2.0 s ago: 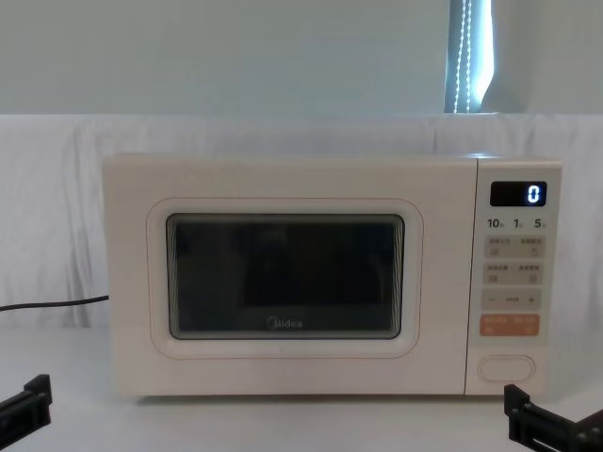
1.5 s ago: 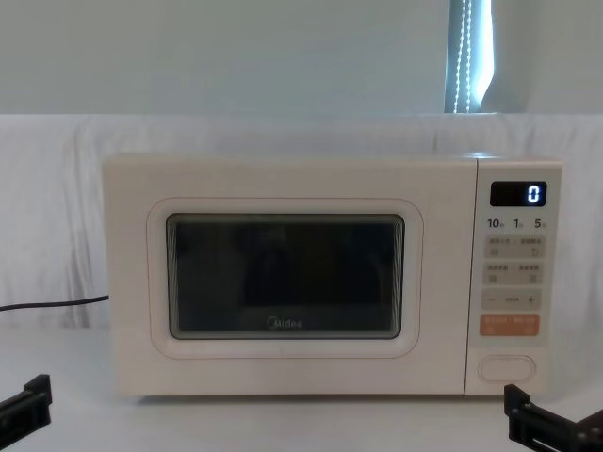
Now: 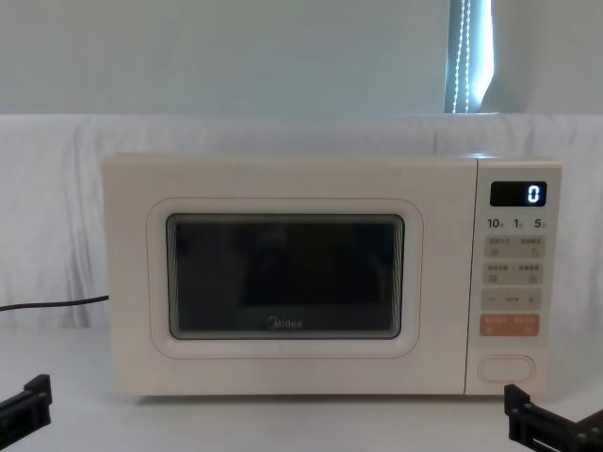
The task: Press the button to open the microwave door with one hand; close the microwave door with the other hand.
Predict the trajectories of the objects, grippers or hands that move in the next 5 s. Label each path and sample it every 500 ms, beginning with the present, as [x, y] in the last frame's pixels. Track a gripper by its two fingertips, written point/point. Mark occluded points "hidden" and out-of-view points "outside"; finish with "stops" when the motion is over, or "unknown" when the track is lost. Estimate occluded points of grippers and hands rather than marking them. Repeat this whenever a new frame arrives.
right gripper: [512, 390]/[601, 369] [528, 384]/[594, 371] [553, 381]/[576, 377] [559, 381]/[574, 379] [562, 380]/[572, 378] [548, 373]/[558, 371] [534, 366]/[544, 364] [525, 362]/[534, 361] [521, 357]/[530, 356] [517, 356]/[525, 354] [513, 358]/[522, 357]

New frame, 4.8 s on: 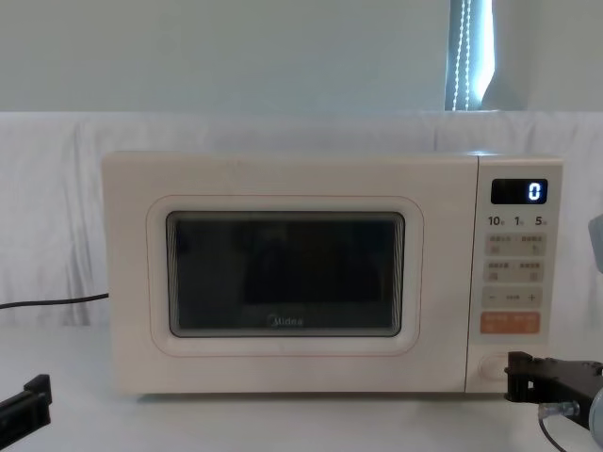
cream microwave door with window: [289, 276] [289, 276] [289, 276] [289, 276] [287, 276] [285, 281] [280, 304] [250, 308] [220, 311] [208, 313] [208, 313]
right gripper: [513, 357]/[521, 355] [514, 361]/[523, 359] [514, 362]/[522, 360] [512, 359]/[520, 357] [507, 359]/[515, 357] [501, 359]/[510, 357] [502, 358]/[511, 356] [520, 355]/[530, 353] [538, 352]/[548, 350] [554, 352]/[565, 350] [569, 355]/[580, 354]

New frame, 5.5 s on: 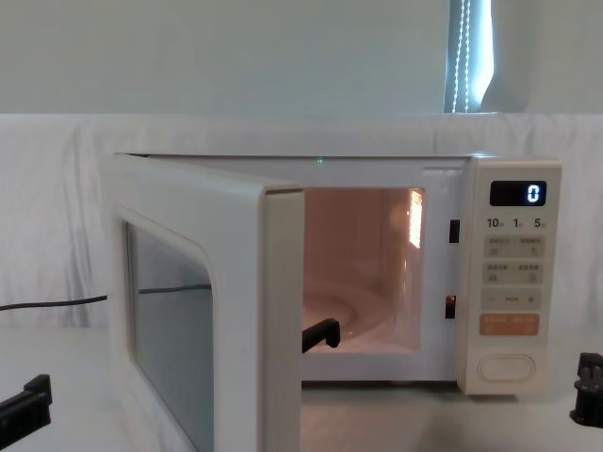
cream microwave door with window: [208, 313] [208, 313] [208, 313] [208, 313] [208, 313] [208, 313] [208, 313] [208, 313] [231, 312] [275, 306] [291, 297]
left gripper: [42, 380]/[0, 377] [42, 380]/[0, 377] [41, 380]/[0, 377] [36, 379]/[0, 376] [20, 379]/[0, 376] outside [39, 291]/[27, 290] [105, 243]/[93, 241] [174, 214]/[164, 211] [246, 208]/[236, 204] [293, 198]/[283, 195]
right gripper: [584, 358]/[594, 357] [574, 357]/[598, 358] [563, 356]/[601, 358] [553, 355]/[601, 359] [545, 356]/[601, 360] stops

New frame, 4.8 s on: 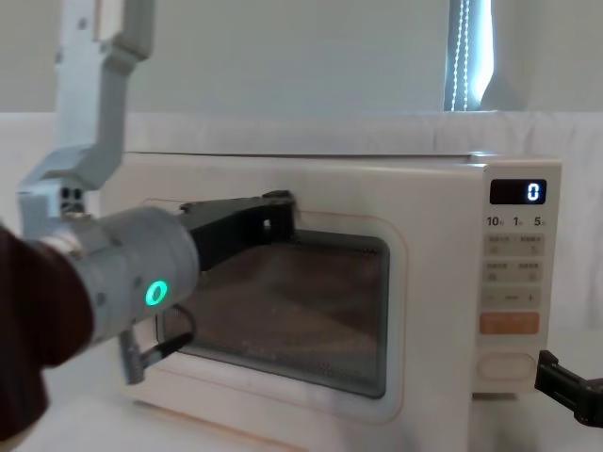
cream microwave door with window: [291, 299] [292, 293] [292, 286] [293, 280] [292, 278] [292, 276] stops
left gripper: [286, 199]/[276, 196] [302, 196]/[292, 194] [318, 194]/[309, 191] [334, 191]/[325, 189] [333, 187]/[324, 186] [335, 187]/[326, 186] [335, 189]/[326, 188] [334, 191]/[325, 190] [335, 195]/[326, 194] [336, 202]/[327, 201] [276, 252]/[265, 251]

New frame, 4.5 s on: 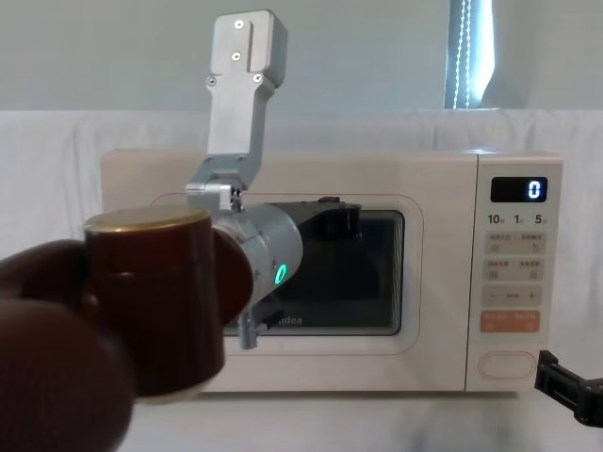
left gripper: [336, 202]/[327, 201] [276, 252]/[265, 251] [215, 302]/[204, 301] [156, 349]/[145, 348] [153, 357]/[124, 358] [164, 356]/[114, 357] [176, 355]/[101, 357] [187, 355]/[89, 359] stops

